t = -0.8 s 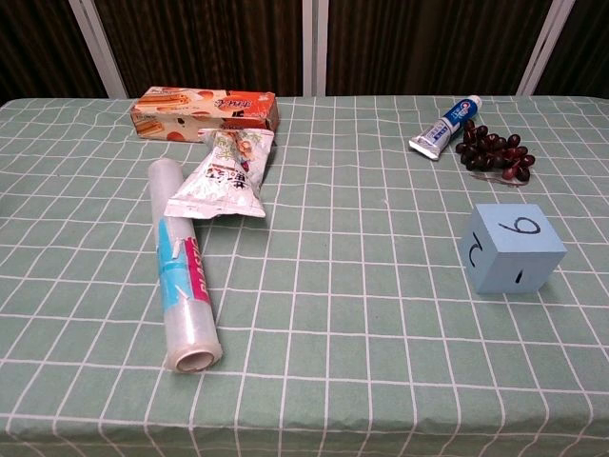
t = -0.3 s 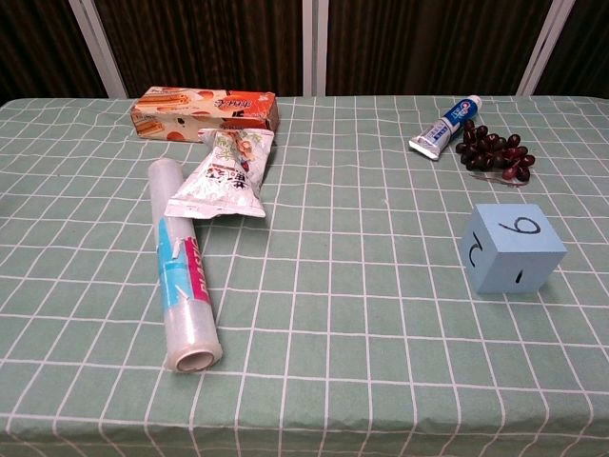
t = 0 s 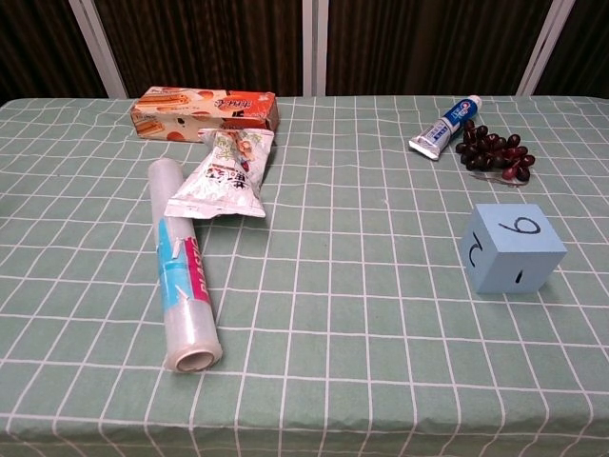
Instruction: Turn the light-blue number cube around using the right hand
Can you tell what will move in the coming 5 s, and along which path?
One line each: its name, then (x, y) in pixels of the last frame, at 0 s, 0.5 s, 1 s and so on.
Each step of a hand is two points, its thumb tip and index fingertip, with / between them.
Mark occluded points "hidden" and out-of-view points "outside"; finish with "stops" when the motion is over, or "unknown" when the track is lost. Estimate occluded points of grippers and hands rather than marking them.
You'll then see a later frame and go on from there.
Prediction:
light-blue number cube: (511, 248) (511, 248) (511, 248) (488, 249) (464, 249) (447, 243) (438, 233) (439, 219) (450, 209) stops
right robot hand: outside outside (607, 286)/(581, 248) (596, 290)/(532, 259) (574, 293)/(480, 270) (537, 268)/(442, 253) (517, 244)/(421, 234) (508, 223)/(411, 212) (511, 208)/(414, 193) (511, 190)/(414, 169) (506, 159)/(411, 127)

